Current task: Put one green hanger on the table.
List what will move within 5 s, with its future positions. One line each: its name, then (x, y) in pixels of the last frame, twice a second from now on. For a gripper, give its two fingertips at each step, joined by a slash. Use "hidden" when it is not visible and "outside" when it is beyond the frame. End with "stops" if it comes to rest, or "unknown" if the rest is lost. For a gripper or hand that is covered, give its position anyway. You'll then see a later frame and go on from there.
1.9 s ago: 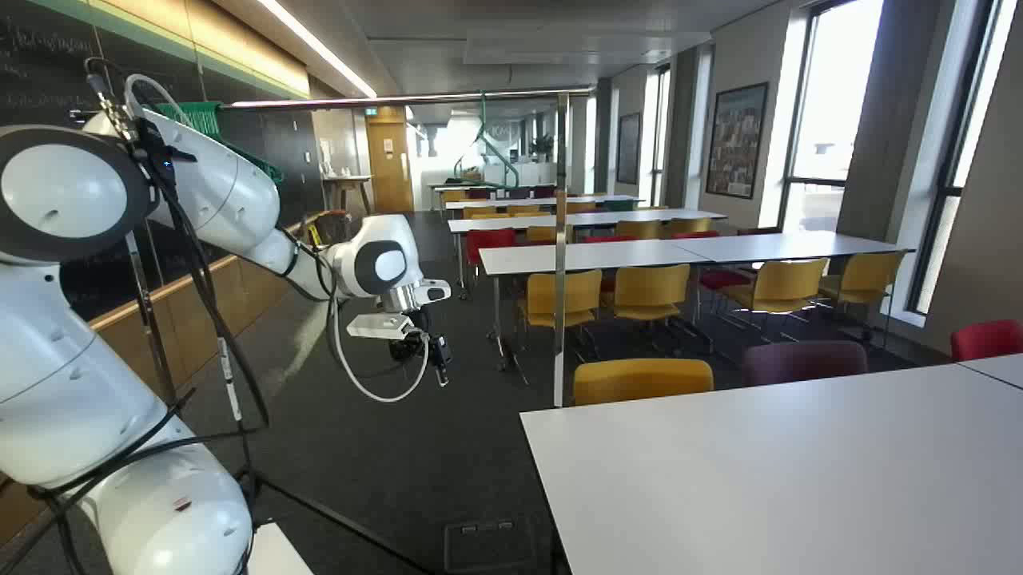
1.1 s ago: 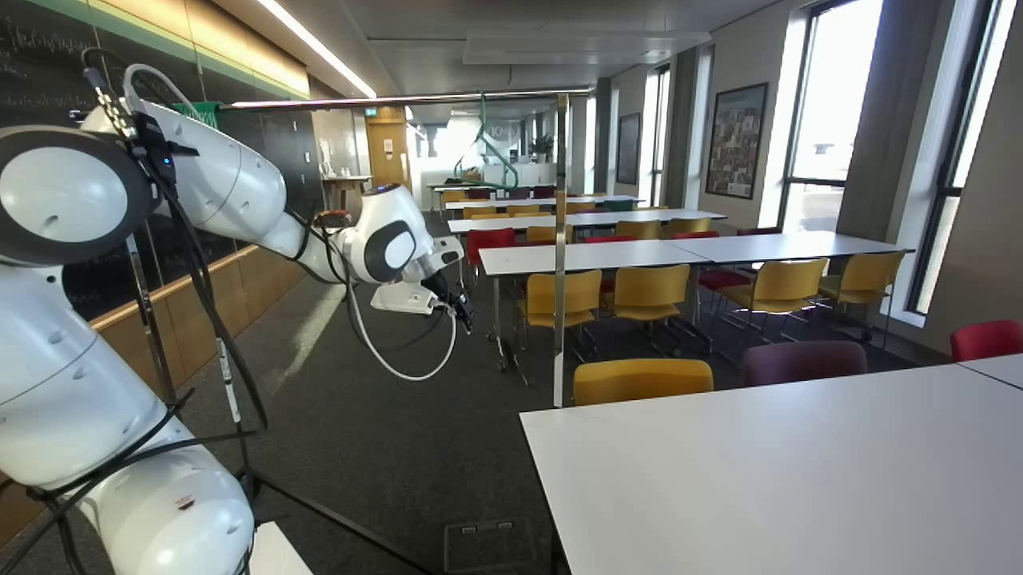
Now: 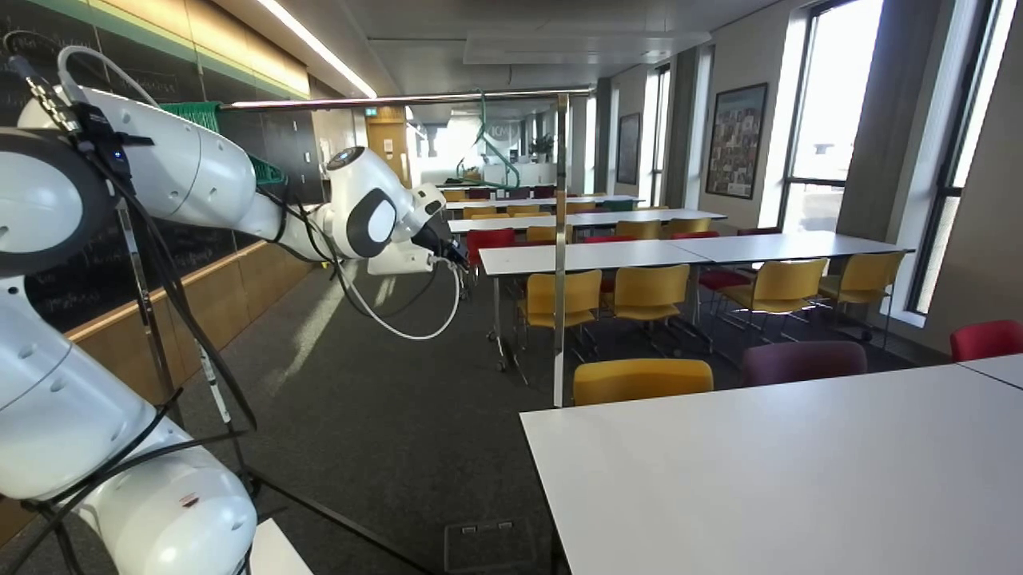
gripper: (468, 269)/(435, 271) (478, 242)/(446, 249) (491, 201)/(462, 218) (496, 170)/(473, 196) (516, 134)/(498, 168) (499, 155)/(484, 189) (506, 163)/(494, 199) (504, 154)/(492, 188) (502, 153)/(492, 181) (508, 162)/(504, 172) (509, 163)/(508, 166)

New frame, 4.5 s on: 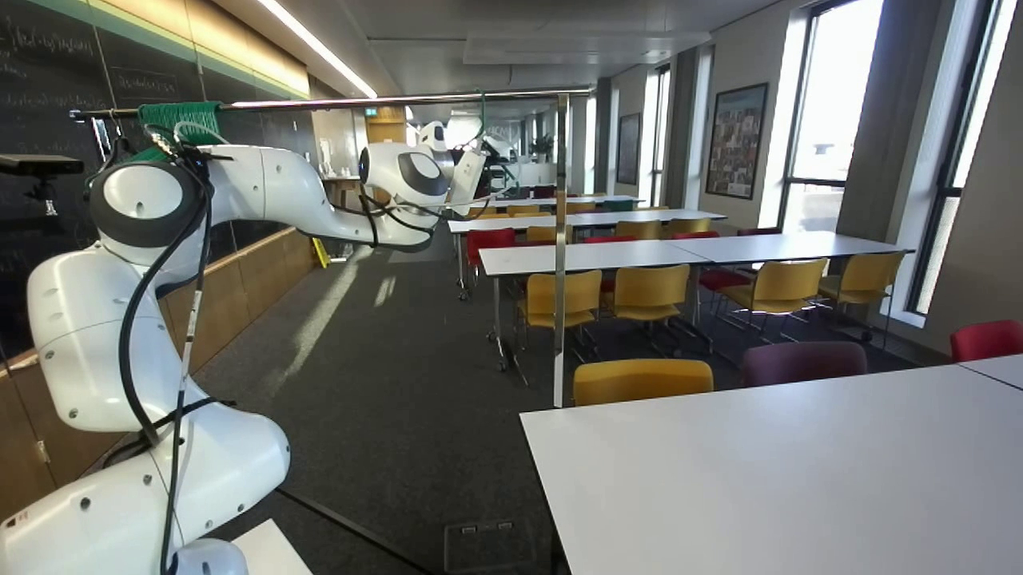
green plastic hanger: (486, 155) (485, 149) (484, 144) (484, 141) (495, 178) (505, 232) (521, 284) (546, 315) (561, 338) (576, 361) (581, 361)
gripper: (508, 161)/(504, 173) (509, 163)/(508, 166) (498, 152)/(497, 155) (503, 156)/(501, 159) (515, 196)/(512, 199) (518, 251)/(515, 253) (534, 303)/(531, 304) (544, 342)/(541, 343) (555, 368)/(551, 368) (565, 394)/(562, 394) (576, 392)/(572, 392)

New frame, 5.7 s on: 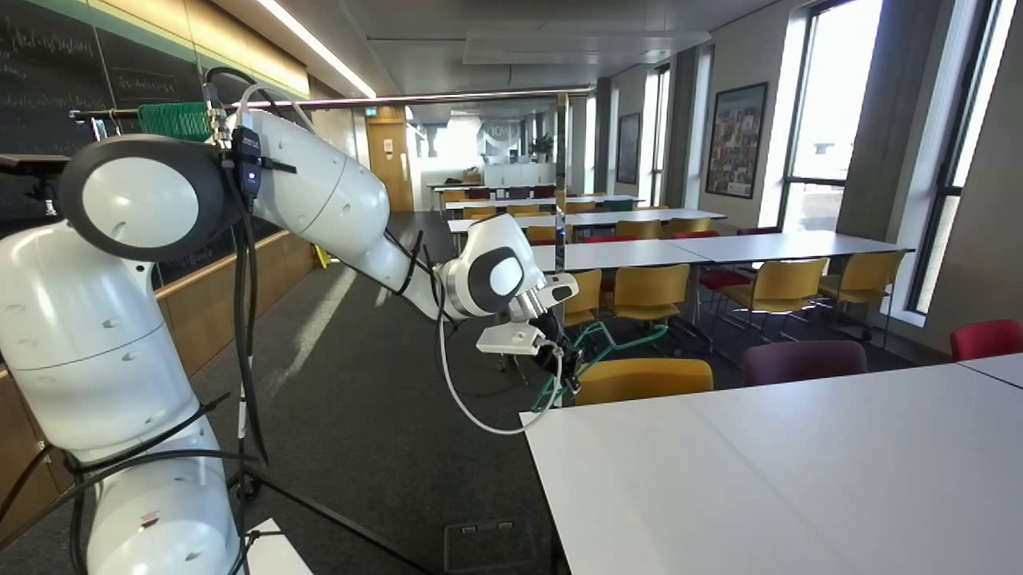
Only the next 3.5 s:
green plastic hanger: (588, 358) (594, 392) (600, 426) (608, 459) (627, 484) (632, 509) stops
gripper: (577, 390)/(573, 389) (576, 399)/(573, 399) (588, 449)/(584, 448) (595, 488)/(591, 487) (615, 517)/(611, 515) (633, 537)/(614, 531) (640, 516)/(602, 504) (602, 430)/(571, 412)

